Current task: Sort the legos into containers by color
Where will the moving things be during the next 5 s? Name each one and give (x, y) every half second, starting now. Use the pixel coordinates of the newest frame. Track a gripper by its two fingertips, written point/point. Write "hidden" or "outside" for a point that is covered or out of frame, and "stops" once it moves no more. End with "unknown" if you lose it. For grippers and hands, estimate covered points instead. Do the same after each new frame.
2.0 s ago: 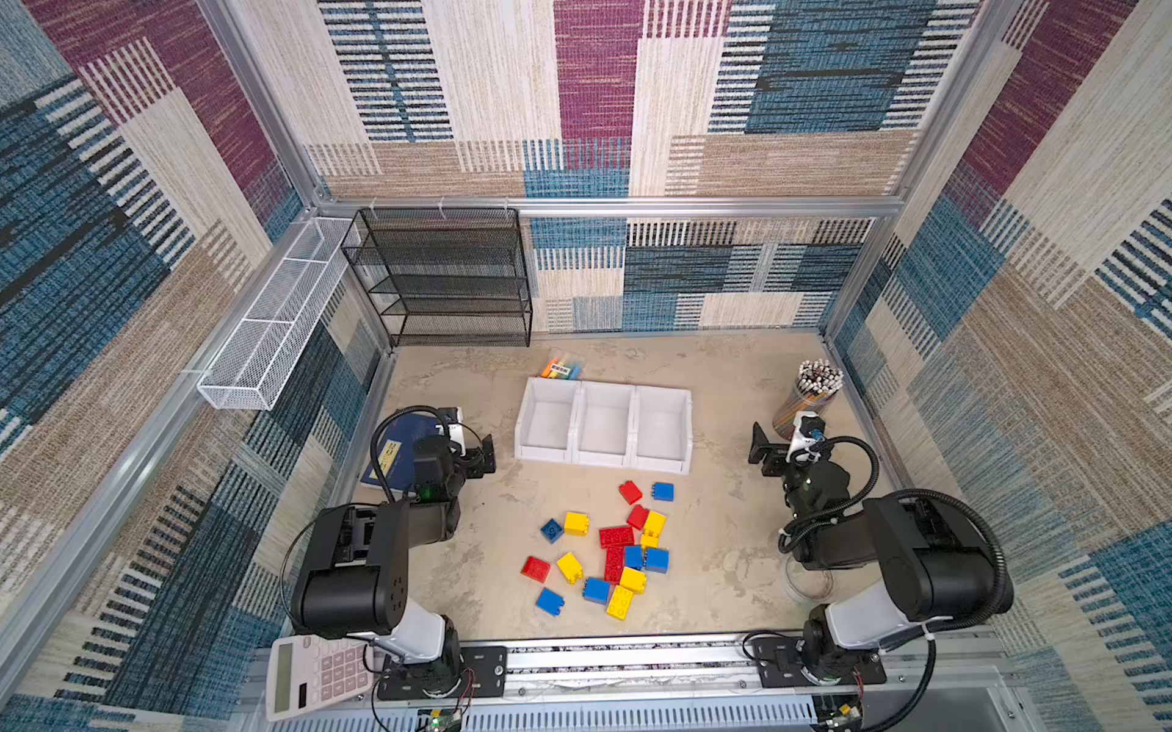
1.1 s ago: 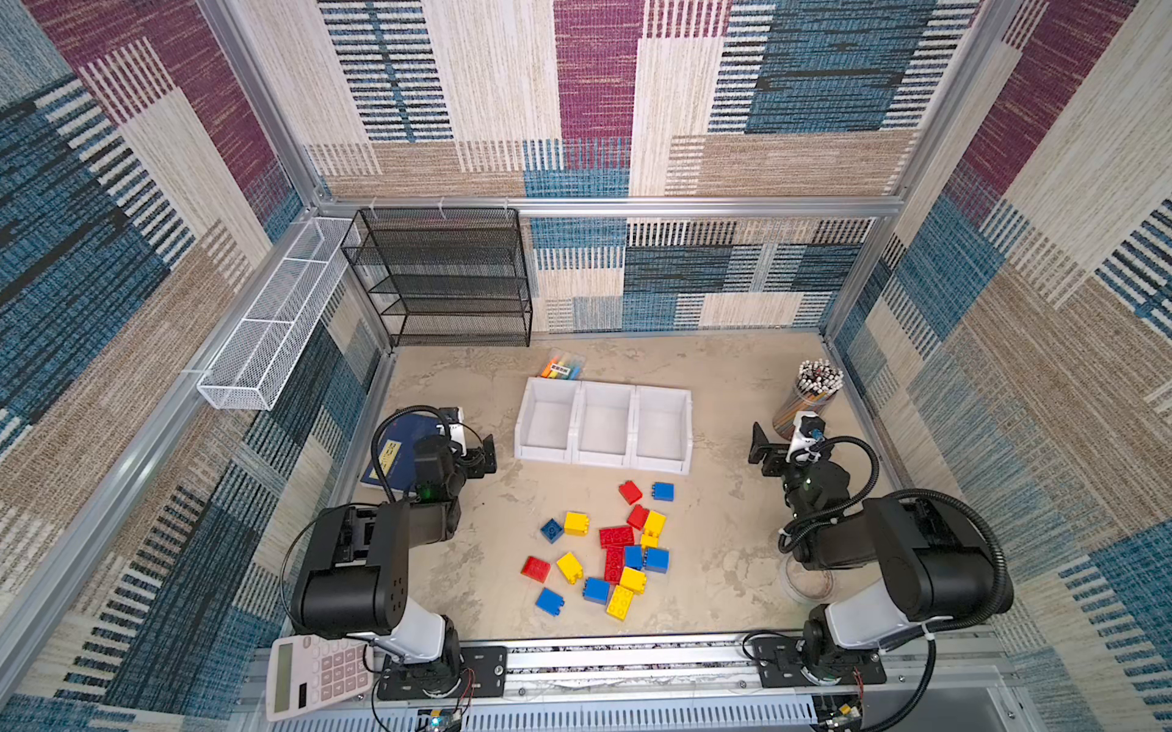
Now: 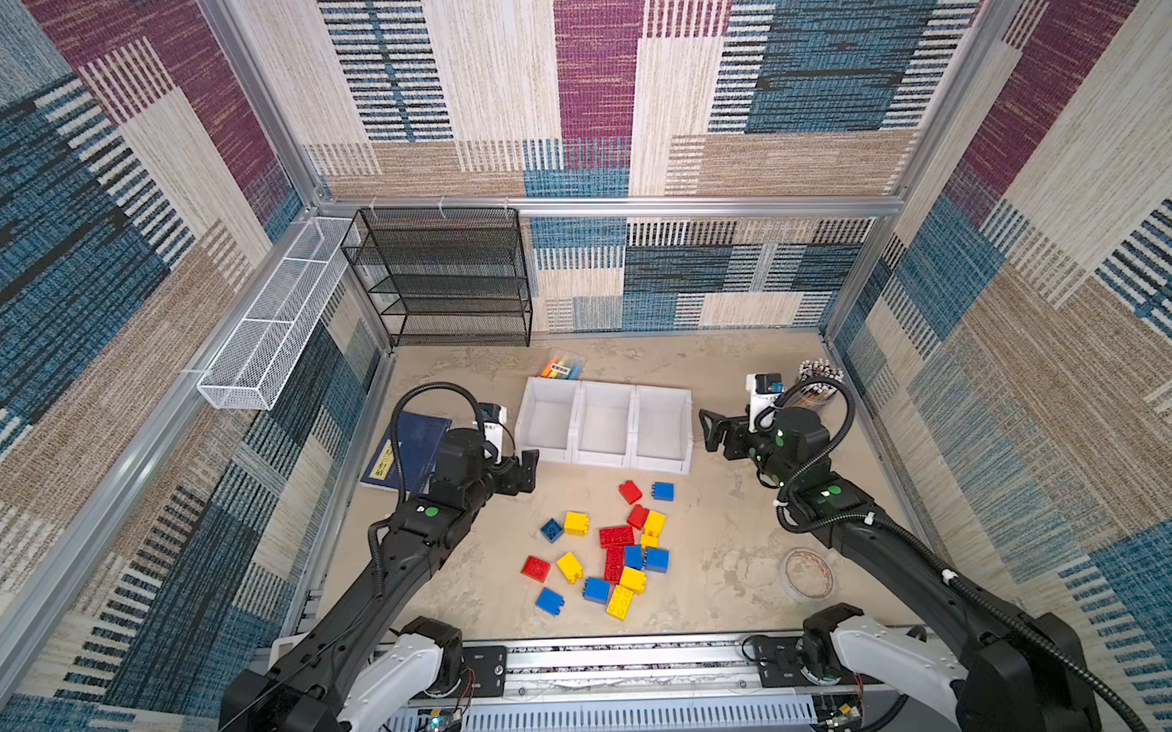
yellow lego brick: (577, 523) hidden hidden hidden hidden hidden hidden (661, 450) stops
robot's left gripper: (491, 448)/(536, 454) (541, 511)/(578, 522) (556, 522)/(587, 531) (566, 520)/(593, 528) (572, 521)/(592, 527) (612, 467)/(632, 475) (661, 427)/(678, 436) (654, 428)/(678, 439) (636, 432)/(663, 444) (541, 470)/(575, 475) (500, 510)/(536, 508)
robot's right gripper: (701, 413)/(744, 409) (678, 460)/(721, 456) (673, 468)/(716, 465) (674, 470)/(717, 468) (675, 472)/(718, 470) (690, 465)/(734, 467) (699, 470)/(744, 474) (701, 472)/(745, 476) (701, 476)/(745, 480) (658, 494)/(698, 487) (600, 523)/(639, 509)

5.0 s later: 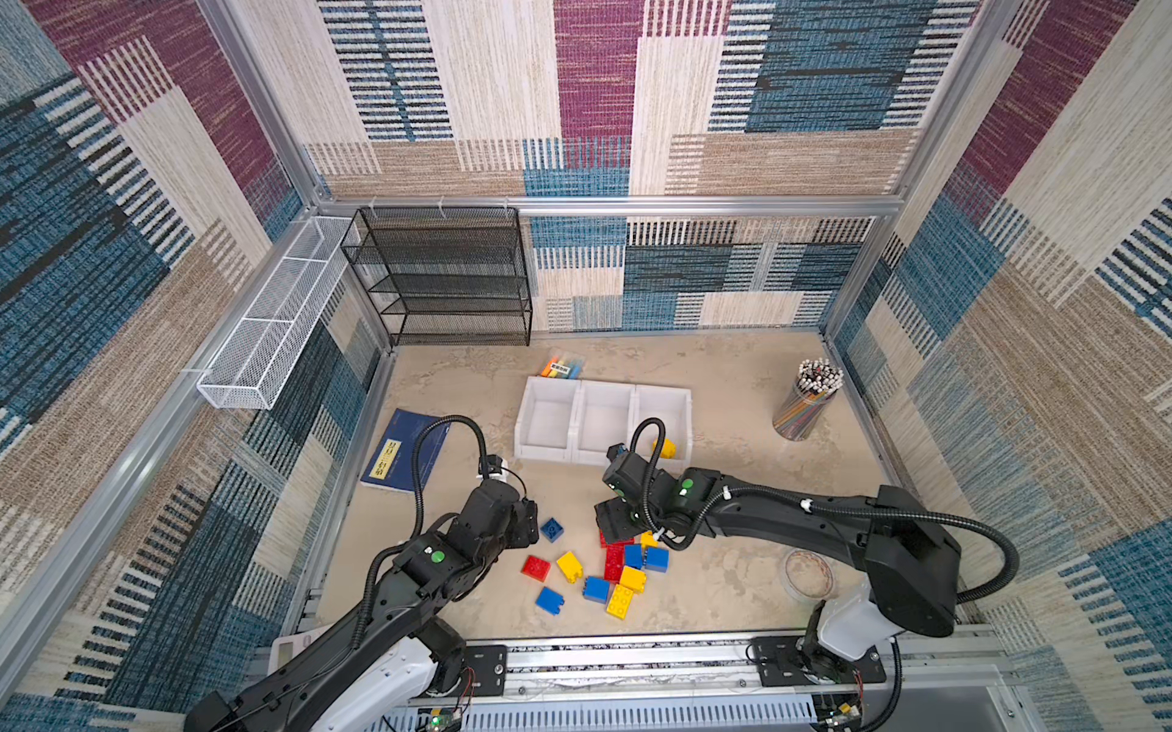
long red lego brick: (615, 536) (615, 536) hidden hidden hidden hidden hidden hidden hidden (544, 426) (544, 426)
robot's left gripper: (500, 511)/(536, 508) (500, 519)/(536, 516) (502, 523)/(537, 519) (502, 525)/(537, 522) (500, 526)/(535, 522) (498, 528)/(533, 525) (493, 532)/(529, 529) (494, 538)/(530, 533) (495, 539)/(531, 535) (507, 543)/(541, 539) (531, 540)/(562, 537)
robot's right gripper: (598, 523)/(637, 509) (595, 530)/(634, 516) (595, 539)/(632, 525) (596, 541)/(628, 530) (592, 542)/(623, 530) (591, 538)/(620, 527) (553, 448)/(581, 437) (523, 422)/(548, 410) (526, 423)/(556, 408) (544, 410)/(577, 394) (621, 461)/(658, 452)

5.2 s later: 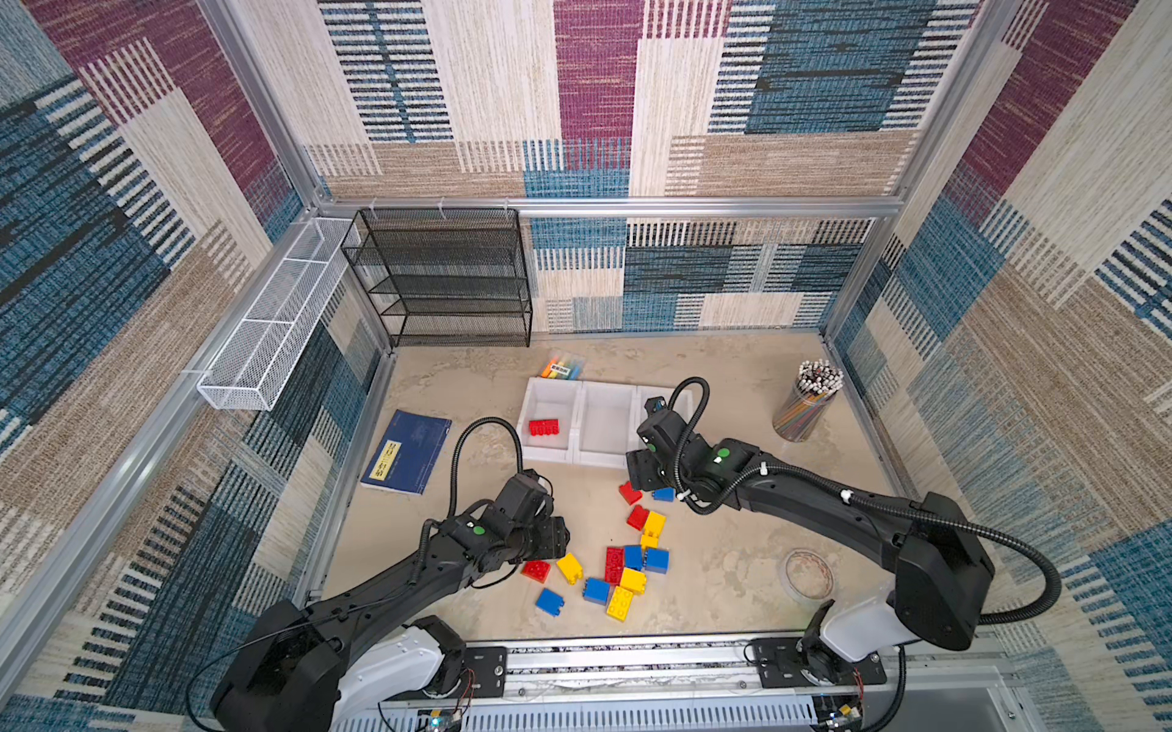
robot's left gripper: (537, 539)/(568, 536) (555, 529)/(580, 528) (566, 523)/(585, 524) (579, 497)/(593, 500) (599, 430)/(613, 432) (599, 428)/(620, 432) (576, 448)/(599, 451) (538, 482)/(564, 483) (530, 497)/(556, 497) stops
robot's right gripper: (629, 464)/(666, 457) (636, 462)/(674, 458) (639, 462)/(677, 458) (653, 452)/(692, 451) (675, 453)/(716, 454) (679, 455)/(721, 457) (676, 457)/(718, 457) (662, 477)/(696, 474) (643, 512)/(677, 507) (645, 522)/(677, 518) (654, 522)/(674, 520)

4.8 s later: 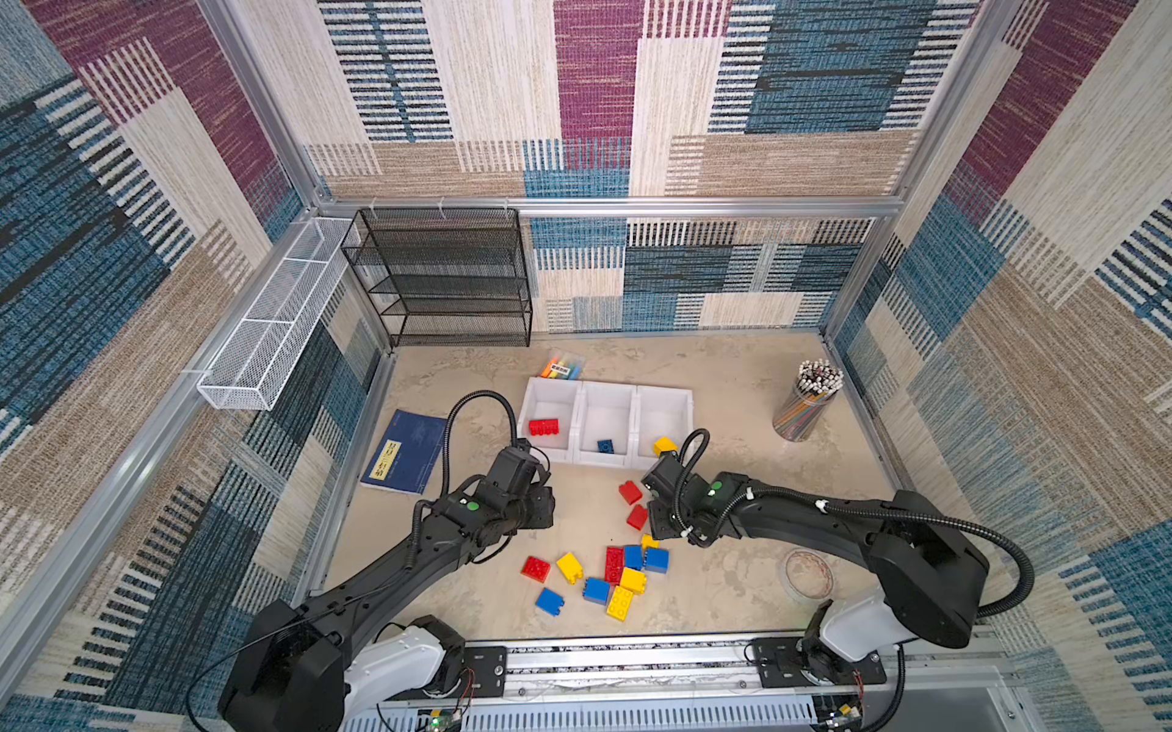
robot's left gripper: (528, 503)/(554, 503) (528, 503)/(554, 502) (527, 504)/(553, 503) (523, 514)/(549, 512) (525, 517)/(551, 515) (538, 532)/(564, 532) (552, 568)/(578, 568) (574, 555)/(598, 555) (568, 562)/(593, 566) (581, 557)/(597, 561) (580, 516)/(594, 520)
robot's right gripper: (652, 523)/(679, 519) (656, 519)/(670, 517) (661, 442)/(676, 441) (648, 426)/(664, 425) (645, 419)/(670, 417) (661, 436)/(687, 435) (667, 446)/(695, 446) (671, 449)/(699, 449) stops

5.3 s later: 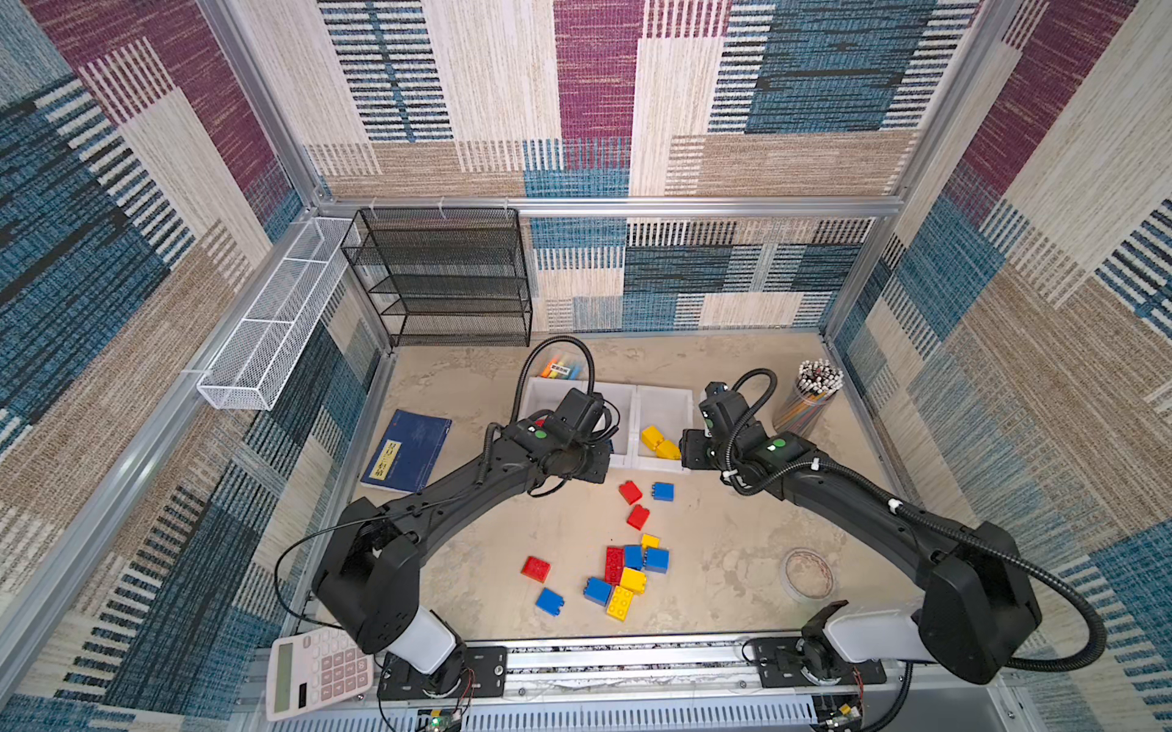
robot's left gripper: (591, 461)/(606, 464) (639, 425)/(653, 429) (663, 412)/(679, 416) (655, 408)/(675, 413) (581, 466)/(605, 470) (530, 506)/(556, 508) (525, 525)/(551, 527) (528, 528)/(554, 530) (532, 533)/(558, 535) (528, 535)/(554, 537) (520, 537)/(547, 537)
robot's right gripper: (680, 445)/(708, 446) (709, 448)/(737, 452) (715, 456)/(743, 460) (716, 461)/(744, 465) (687, 482)/(714, 482) (647, 513)/(677, 509) (626, 513)/(655, 512) (625, 515)/(650, 514) (629, 512)/(645, 512) (613, 474)/(628, 473) (561, 412)/(576, 409)

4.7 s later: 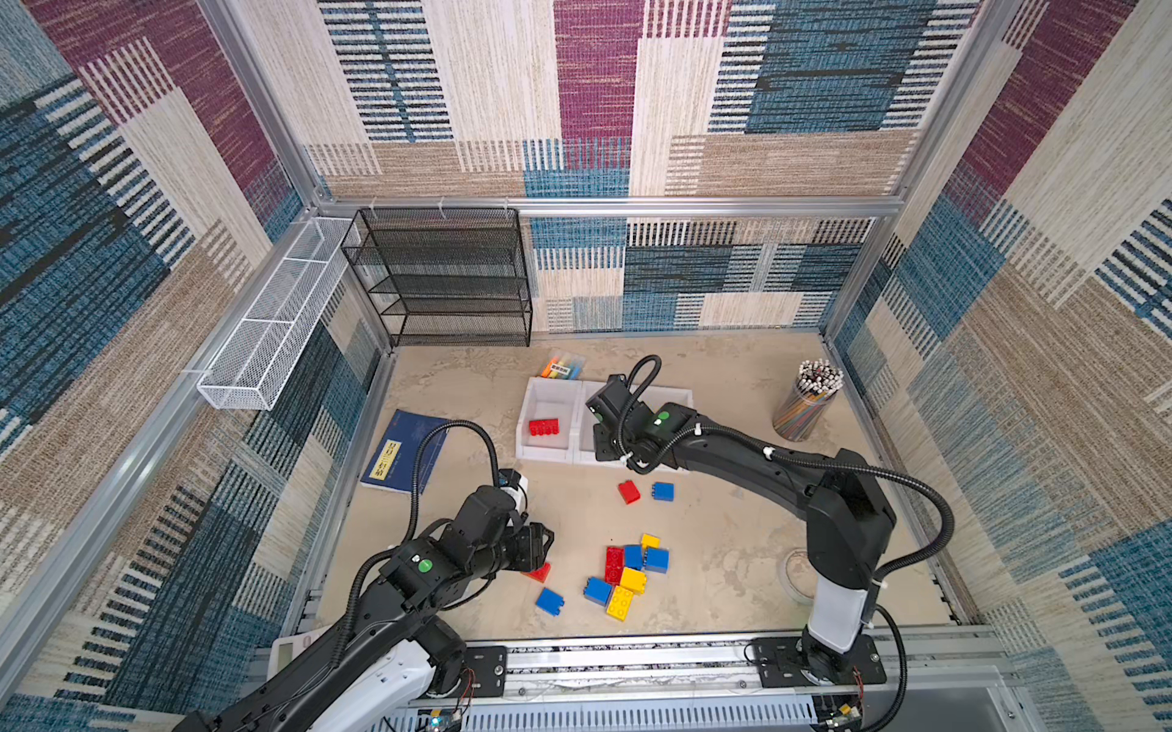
robot's left gripper: (526, 535)/(553, 536) (516, 539)/(543, 539) (514, 544)/(541, 542) (514, 547)/(541, 544) (526, 553)/(553, 553) (557, 563)/(582, 568) (579, 580)/(607, 592) (588, 579)/(615, 592) (592, 581)/(612, 590) (588, 510)/(609, 517) (598, 432)/(617, 437)
robot's right gripper: (601, 441)/(616, 440) (540, 403)/(554, 399) (540, 409)/(563, 403) (552, 400)/(579, 393) (647, 461)/(677, 456) (675, 482)/(706, 483) (675, 483)/(706, 485) (679, 485)/(710, 488) stops

